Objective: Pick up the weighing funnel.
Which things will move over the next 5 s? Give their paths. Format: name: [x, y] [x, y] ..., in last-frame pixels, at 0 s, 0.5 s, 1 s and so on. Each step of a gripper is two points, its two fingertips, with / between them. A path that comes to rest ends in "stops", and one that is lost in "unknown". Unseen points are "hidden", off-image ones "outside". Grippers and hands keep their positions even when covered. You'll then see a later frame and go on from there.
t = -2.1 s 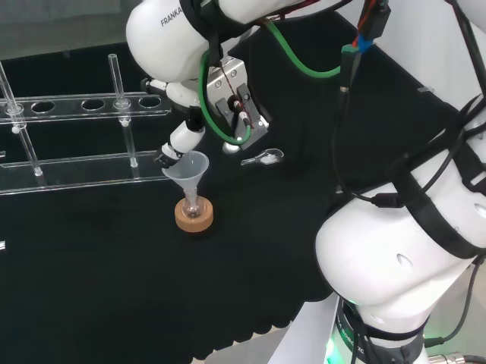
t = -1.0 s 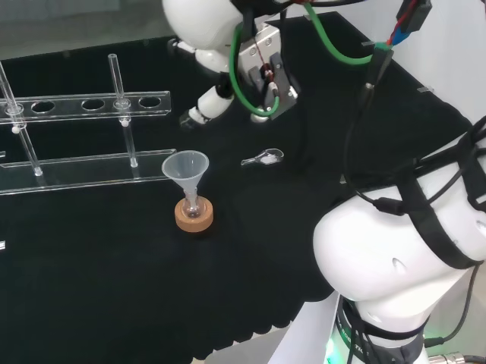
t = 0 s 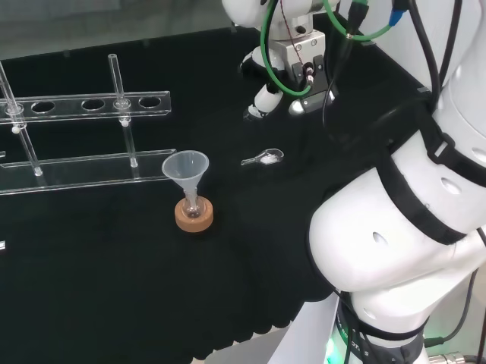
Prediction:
robot gripper: [247, 118]/[241, 71] [256, 127]/[251, 91] [261, 138]/[255, 104] [267, 149]/[259, 117] [270, 154]/[262, 122] [266, 161]/[260, 130] [268, 166]/[262, 138] [269, 169]/[264, 143] [267, 169]/[264, 145] stops

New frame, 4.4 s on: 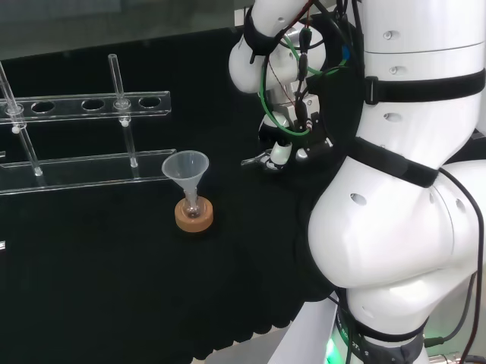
clear glass weighing funnel: [265, 158] [264, 158] [264, 158] [264, 158] [264, 158] [263, 157] [263, 156] [265, 153] [264, 150] [262, 147] [260, 141]
robot gripper: [267, 169]/[264, 146] [267, 168]/[265, 148] [267, 168]/[265, 149] [265, 168]/[265, 150] [264, 170]/[266, 151] [263, 169]/[266, 150] [263, 167]/[266, 149] [266, 165]/[269, 146] [265, 161]/[268, 143] [264, 158]/[266, 140] [264, 153]/[264, 134]

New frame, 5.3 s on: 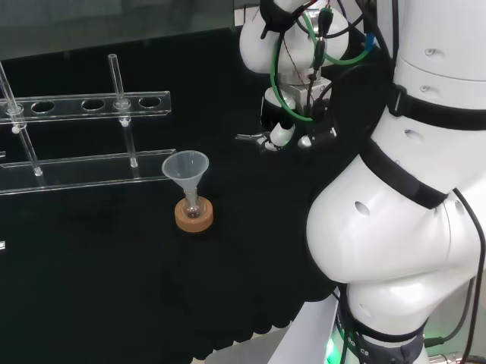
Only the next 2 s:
clear glass weighing funnel: [259, 138] [256, 131] [252, 125] [248, 118] [246, 115]
robot gripper: [265, 149]/[263, 130] [264, 143]/[260, 124] [261, 136]/[257, 117] [259, 130]/[253, 110] [257, 126]/[251, 106]

